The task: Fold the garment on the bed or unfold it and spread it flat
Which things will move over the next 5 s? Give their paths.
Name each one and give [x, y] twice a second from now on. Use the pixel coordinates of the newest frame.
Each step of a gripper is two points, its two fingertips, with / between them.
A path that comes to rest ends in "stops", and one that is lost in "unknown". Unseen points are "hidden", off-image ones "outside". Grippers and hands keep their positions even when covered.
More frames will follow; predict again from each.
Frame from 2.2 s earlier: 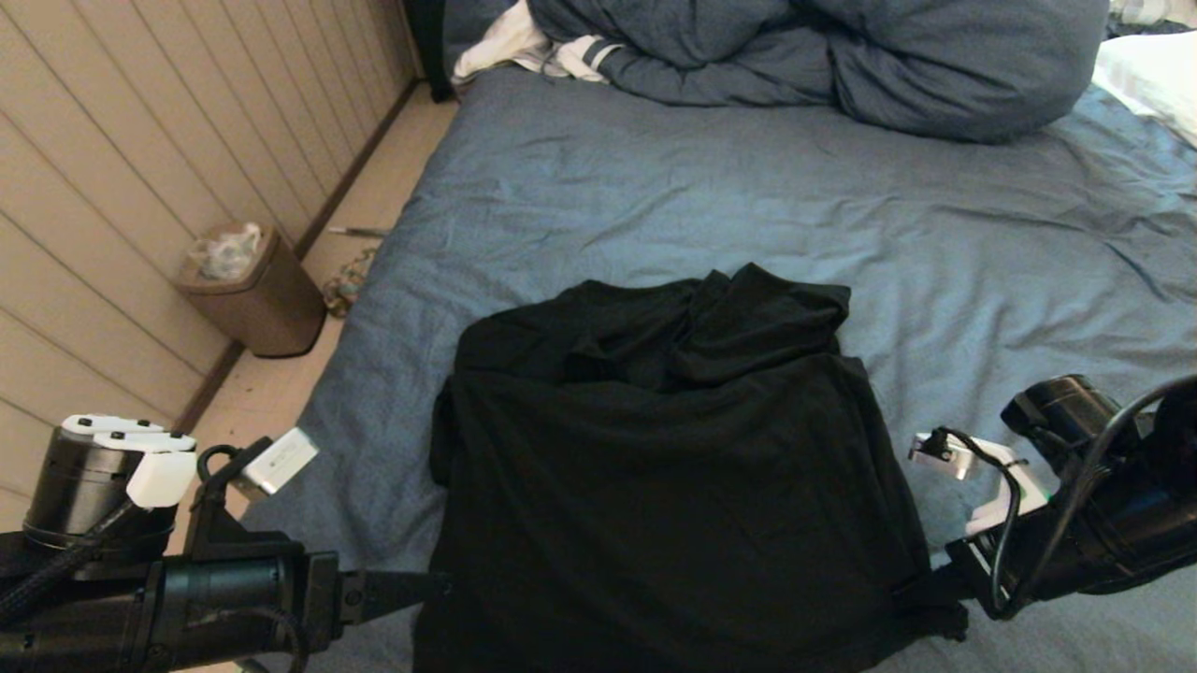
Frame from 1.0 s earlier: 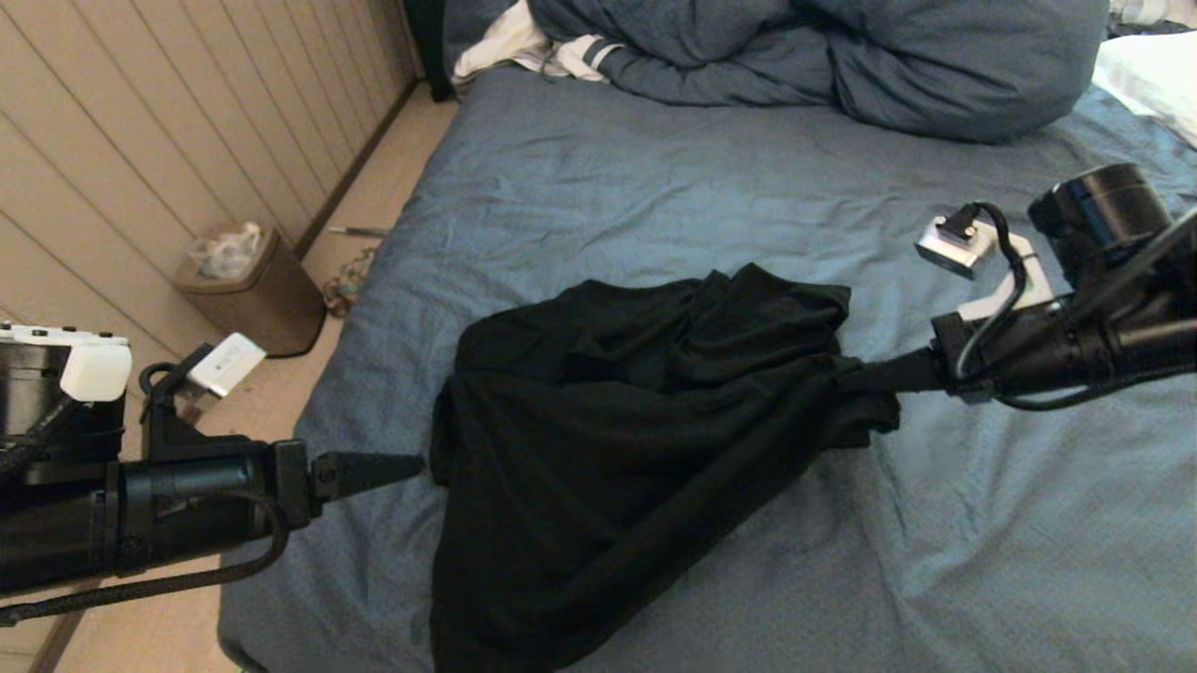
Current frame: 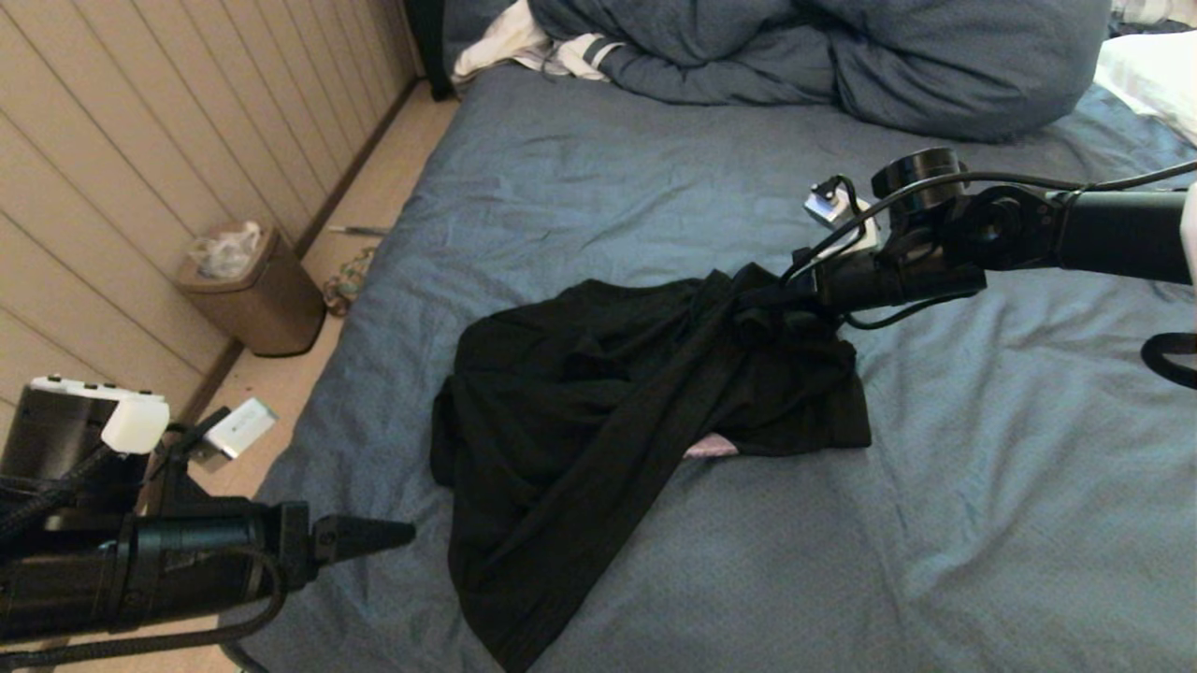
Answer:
black T-shirt: [619, 430] [619, 430] [619, 430] [619, 430] [620, 429] [625, 420] [633, 402] [639, 386] [642, 373] [638, 361] [637, 372]
robot's left gripper: [340, 557]/[415, 532] [360, 568]/[433, 547] [428, 570]/[502, 559] [481, 569]/[558, 564] [500, 583]/[544, 583] [516, 592]/[518, 592] [513, 550]/[514, 550] [486, 403]/[487, 403] [481, 321]/[482, 321] [441, 286]/[443, 286] [413, 329]/[414, 328]
robot's right gripper: [736, 303]/[737, 304] [739, 313]/[741, 314] [740, 321]/[742, 322] [742, 326]/[743, 327] [741, 329]/[743, 329] [742, 330]/[744, 330] [748, 331]/[749, 332] [756, 318]/[758, 319] [762, 282]/[764, 283] [798, 242]/[799, 243] [847, 283]/[849, 284]

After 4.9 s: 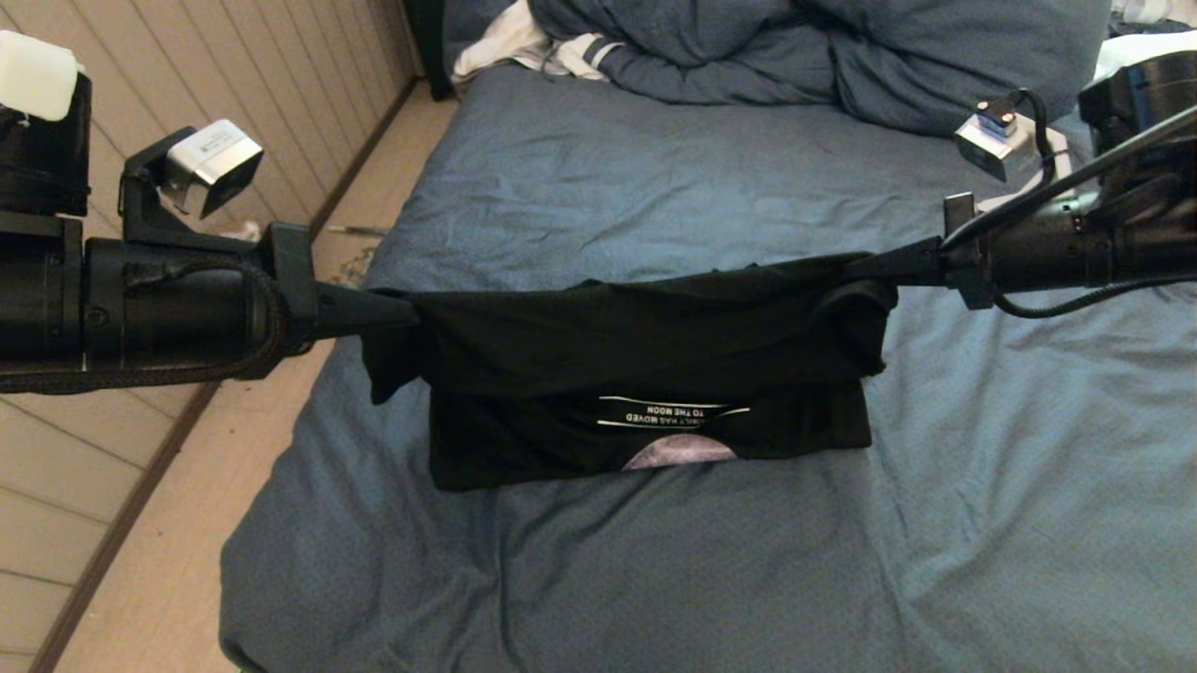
black T-shirt: [636, 370] [645, 382] [656, 440] [667, 502] [676, 520] [683, 527] [684, 527] [676, 523] [679, 466] [673, 431] [669, 424]
robot's left gripper: [415, 318]/[416, 318] [398, 395]/[400, 395] [344, 482]/[345, 482] [302, 588]/[302, 588] outside outside outside outside [384, 456]/[385, 456] [442, 349]/[443, 348] [469, 347]/[470, 347]
robot's right gripper: [839, 273]/[841, 275] [909, 329]/[911, 330] [991, 406]/[992, 407] [1075, 511]/[1076, 511] [1172, 638]/[1172, 636] outside outside outside [1029, 441]/[1031, 441] [868, 343]/[870, 343] [805, 330]/[807, 330]

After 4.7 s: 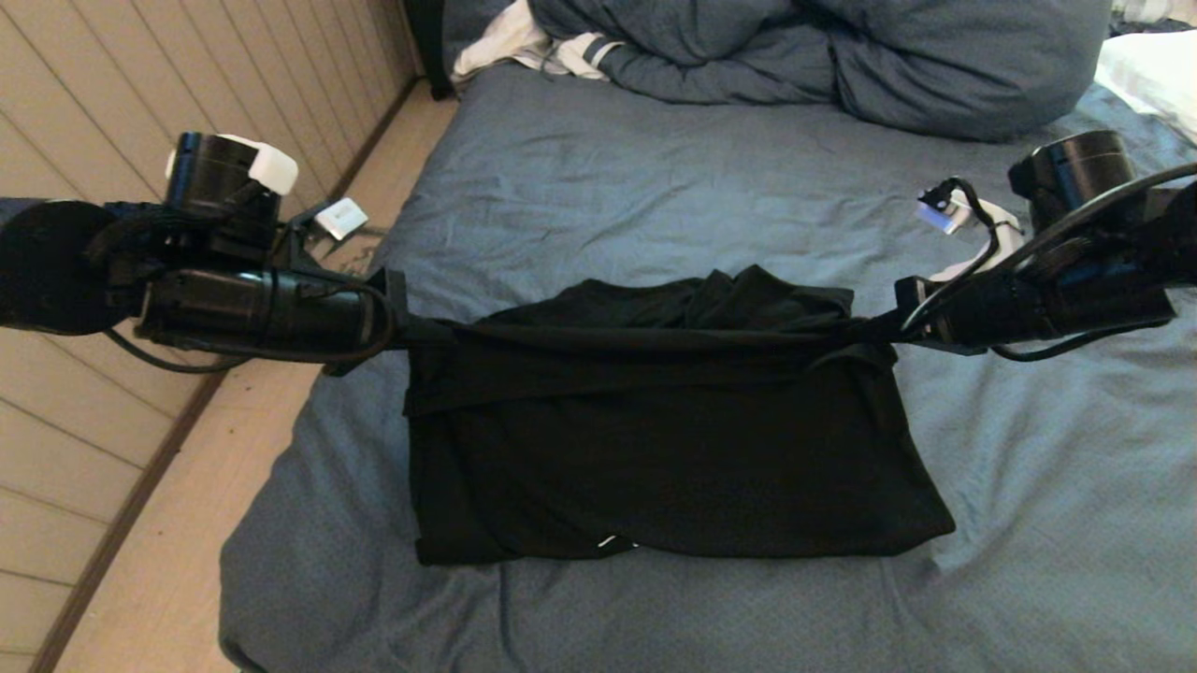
robot's left gripper: [452, 342]/[453, 342] [472, 346]/[473, 346] [451, 345]/[485, 331] [394, 306]/[446, 280] [348, 301]/[410, 267] [342, 311]/[385, 287] [451, 405]/[452, 405] [455, 477]/[456, 477] [484, 439]/[485, 439] [469, 381]/[470, 381] [474, 343]/[475, 342]
robot's right gripper: [838, 338]/[841, 338] [798, 331]/[800, 331] [780, 329]/[815, 336] [795, 306]/[845, 317] [818, 295]/[875, 307] [864, 298]/[898, 307] [906, 347]/[908, 347] [895, 372]/[897, 372] [890, 394]/[891, 395] [886, 405]/[888, 406] [879, 402]/[880, 403]

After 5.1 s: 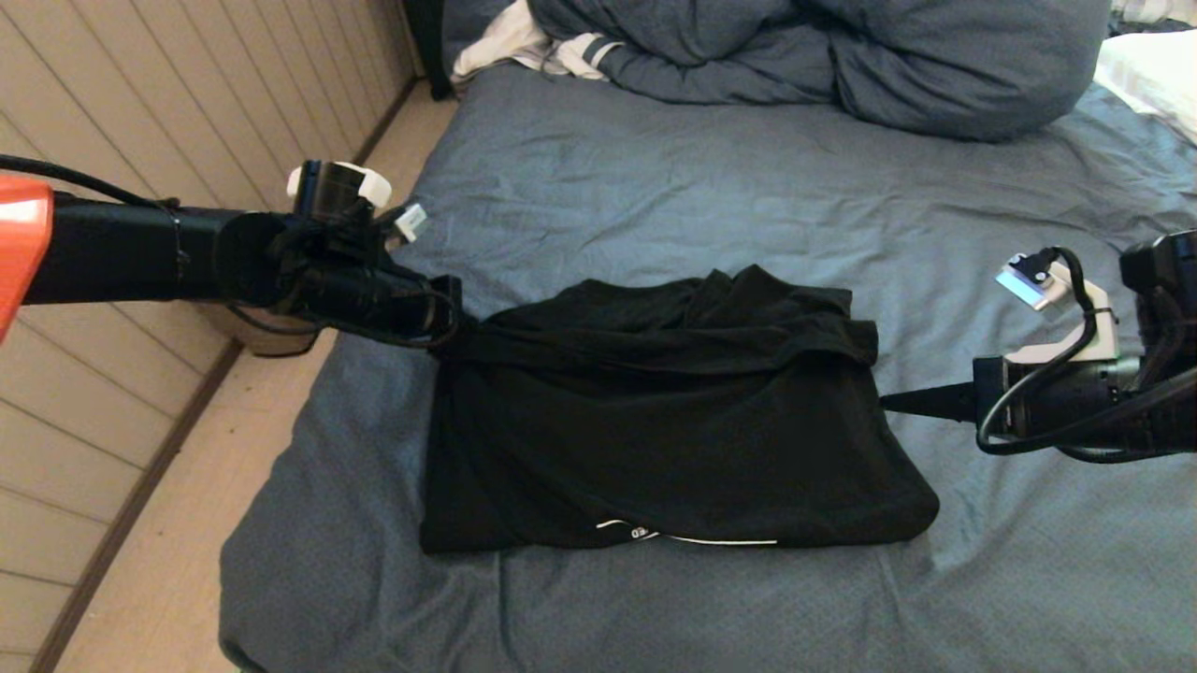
robot's left gripper: [476, 326]/[477, 326] [476, 292]/[477, 292] [507, 393]/[508, 393] [527, 435]/[528, 435] [533, 421]/[534, 421] [504, 387]/[505, 387] [520, 346]/[521, 346] [520, 297]/[521, 297] [518, 250]/[519, 250] [499, 360]/[501, 360] [512, 416]/[513, 416]
robot's right gripper: [877, 404]/[879, 404] [877, 407]/[879, 407] [879, 413]/[880, 413] [877, 417]/[879, 418] [877, 420]/[878, 420] [876, 422]/[878, 423] [874, 425]/[876, 425] [872, 428]/[873, 428] [870, 422]/[872, 422] [808, 366]/[809, 367] [734, 414]/[737, 414]

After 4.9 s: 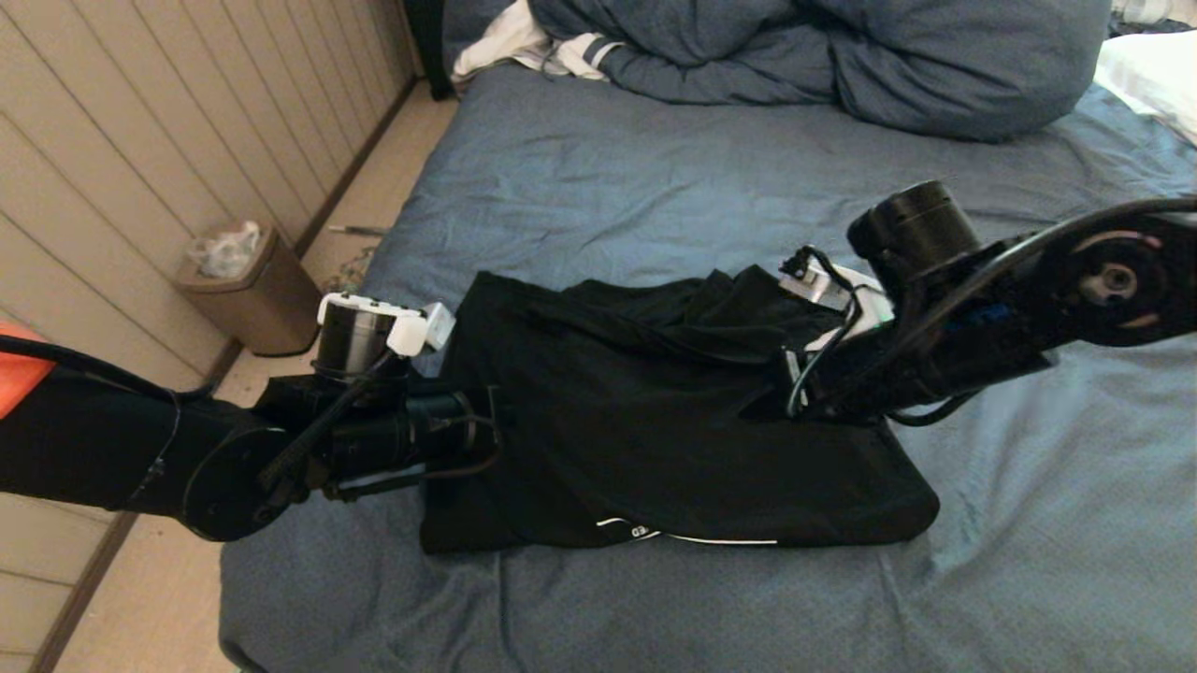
robot's left gripper: [513, 414]/[514, 413] [500, 408]/[501, 408] [492, 400]/[493, 400] [484, 391]/[485, 391] [486, 395]/[487, 395] [490, 404]/[491, 403] [488, 378]/[489, 377] [558, 361]/[558, 361] [581, 371]/[582, 371] stops
robot's right gripper: [740, 417]/[743, 417] [695, 370]/[697, 370] [676, 368]/[678, 368] [682, 312]/[685, 312] [675, 267]/[677, 267] [689, 276]/[691, 276] [739, 251]/[741, 251] [868, 348]/[870, 348] [852, 402]/[855, 402] [831, 363]/[834, 363] [812, 300]/[814, 300]

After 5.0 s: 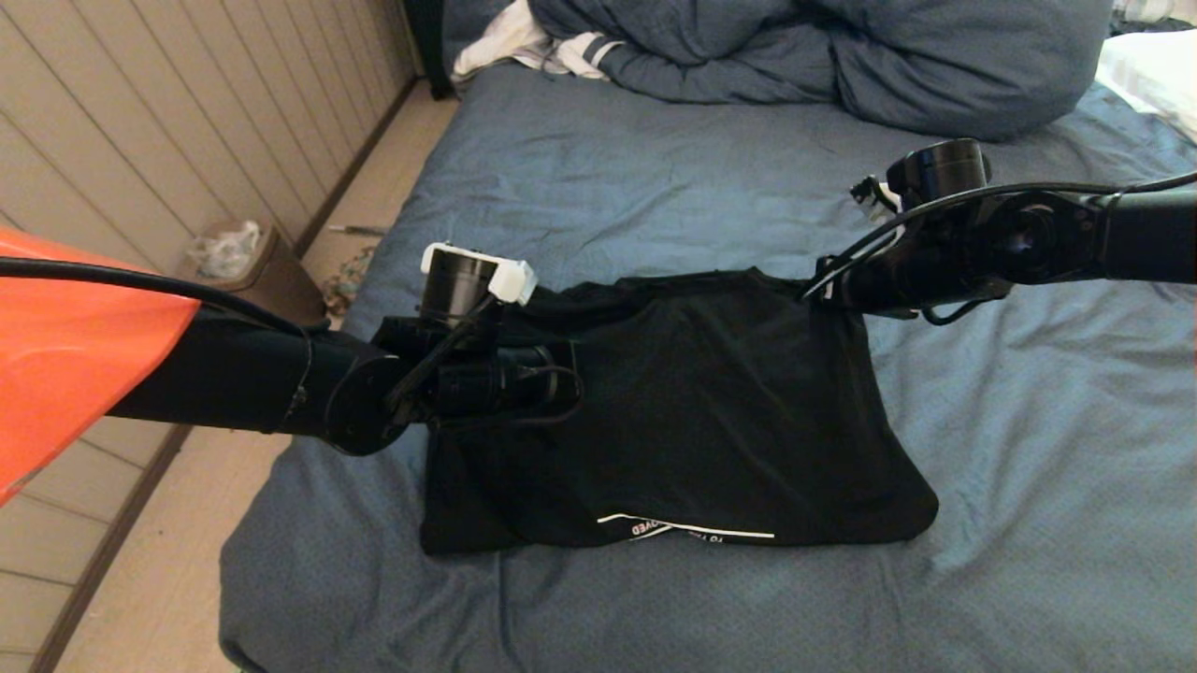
black T-shirt: [668, 413] [668, 413] [668, 413] [668, 413] [668, 413] [665, 413] [662, 413] [662, 413] [671, 412] [696, 406] [730, 402]
robot's left gripper: [587, 375]/[588, 375] [588, 372]/[589, 372] [518, 286]/[519, 286] [407, 337]/[408, 336] [402, 354]/[403, 354] [408, 364]/[409, 363] [408, 365]/[409, 364] [409, 368]/[410, 368] stops
robot's right gripper: [812, 300]/[814, 300] [817, 282]/[819, 283] [877, 255]/[880, 256] [868, 350]/[879, 356] [839, 373]/[885, 389] [816, 389]/[876, 405] [749, 391]/[811, 404] [759, 401]/[788, 407] [812, 387]/[815, 388] [862, 385]/[866, 386] [896, 375]/[899, 376]

